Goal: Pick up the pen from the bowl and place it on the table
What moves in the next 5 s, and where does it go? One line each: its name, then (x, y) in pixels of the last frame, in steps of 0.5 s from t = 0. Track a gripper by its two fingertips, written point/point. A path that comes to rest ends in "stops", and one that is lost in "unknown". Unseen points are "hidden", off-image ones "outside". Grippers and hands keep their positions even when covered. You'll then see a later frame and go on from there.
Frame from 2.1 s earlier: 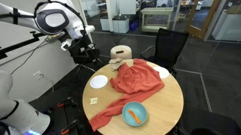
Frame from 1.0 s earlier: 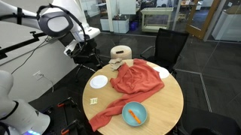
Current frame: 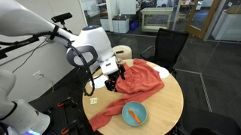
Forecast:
gripper: (117, 90)/(124, 79) (118, 97)/(127, 86) (118, 98)/(127, 88) (121, 103)/(131, 94) (127, 108)/(137, 100) (128, 113)/(138, 106) (129, 115)/(138, 108) (128, 117)/(137, 111) (128, 119)/(138, 113) (130, 119)/(137, 115) (133, 119)/(135, 117)

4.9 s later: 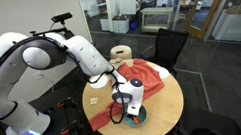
orange pen: (134, 117) (136, 116) (138, 107) (127, 96) (116, 90) (107, 86) (103, 86) (103, 88) (105, 89) (106, 89) (107, 90)
gripper: (132, 119)/(135, 117) (134, 116)/(136, 115) (137, 107)/(139, 106) (128, 97)/(130, 95) (115, 91)/(116, 89) (106, 88)/(107, 86) (103, 86)/(104, 85) (103, 89)/(104, 88) (105, 91)/(105, 89) (107, 91)/(107, 89) (107, 92)/(108, 88)

